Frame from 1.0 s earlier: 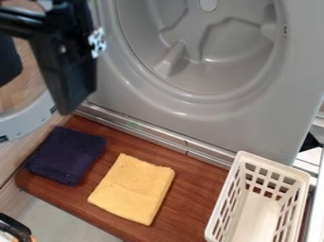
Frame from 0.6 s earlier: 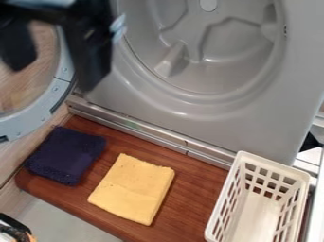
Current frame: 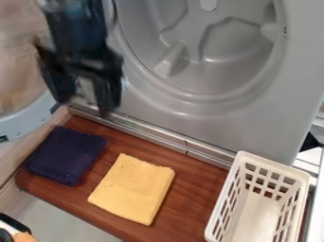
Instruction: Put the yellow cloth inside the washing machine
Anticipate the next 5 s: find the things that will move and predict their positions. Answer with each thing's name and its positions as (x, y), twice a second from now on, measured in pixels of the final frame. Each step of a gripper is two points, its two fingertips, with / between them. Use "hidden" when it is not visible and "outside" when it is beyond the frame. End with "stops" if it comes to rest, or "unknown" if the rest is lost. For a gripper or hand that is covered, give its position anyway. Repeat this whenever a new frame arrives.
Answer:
yellow cloth: (133, 188) (133, 188) (133, 188) (133, 188) (127, 191) (121, 195) (149, 134) (180, 73) (182, 74) (180, 81) (184, 79)
black robot gripper: (62, 103)/(105, 116) (92, 157)/(128, 172) (106, 174)/(142, 187) (112, 184)/(144, 194) (112, 185)/(136, 194) (111, 185)/(124, 191) (140, 122)/(152, 129) (170, 60)/(182, 68) (173, 65)/(183, 71) (170, 76)/(180, 83) (171, 58)/(192, 69)

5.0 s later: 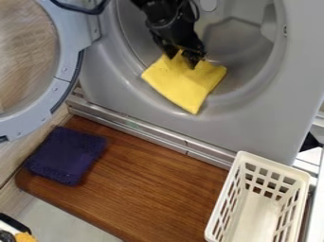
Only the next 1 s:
black robot gripper: (171, 58)/(192, 69) (163, 44)/(192, 59) (115, 94)/(151, 110)

